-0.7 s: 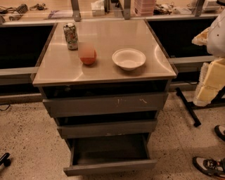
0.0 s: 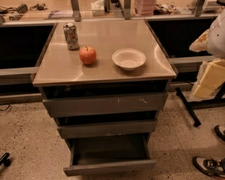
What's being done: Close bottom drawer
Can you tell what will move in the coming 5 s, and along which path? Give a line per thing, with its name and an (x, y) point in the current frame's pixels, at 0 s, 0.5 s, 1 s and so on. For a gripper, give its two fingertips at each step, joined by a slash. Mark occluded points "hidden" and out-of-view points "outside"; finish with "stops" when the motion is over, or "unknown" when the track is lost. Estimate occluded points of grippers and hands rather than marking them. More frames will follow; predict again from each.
robot gripper with yellow fingers: (190, 49)/(192, 98) (171, 83)/(171, 100) (154, 110)/(154, 115) (143, 127)/(143, 130) (147, 135)/(147, 138) (152, 147)/(153, 150) (153, 154)/(153, 156) (151, 159)/(152, 161) (149, 164)/(150, 166) (147, 170)/(148, 172) (146, 174)/(147, 176)

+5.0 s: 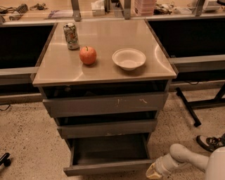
gray drawer: (110, 152) (110, 152) (110, 152) (110, 152) (110, 152) (110, 152) (110, 152) (110, 150) (109, 144) (109, 139) (108, 135)
robot gripper with yellow fingers: (146, 174)/(147, 176) (145, 174)/(146, 176) (143, 174)/(144, 176) (139, 172)/(140, 174) (137, 171)/(137, 173) (137, 171)/(137, 173) (136, 170)/(137, 172) (136, 166)/(136, 168) (135, 159)/(134, 161) (133, 152)/(133, 154) (132, 147)/(131, 149)

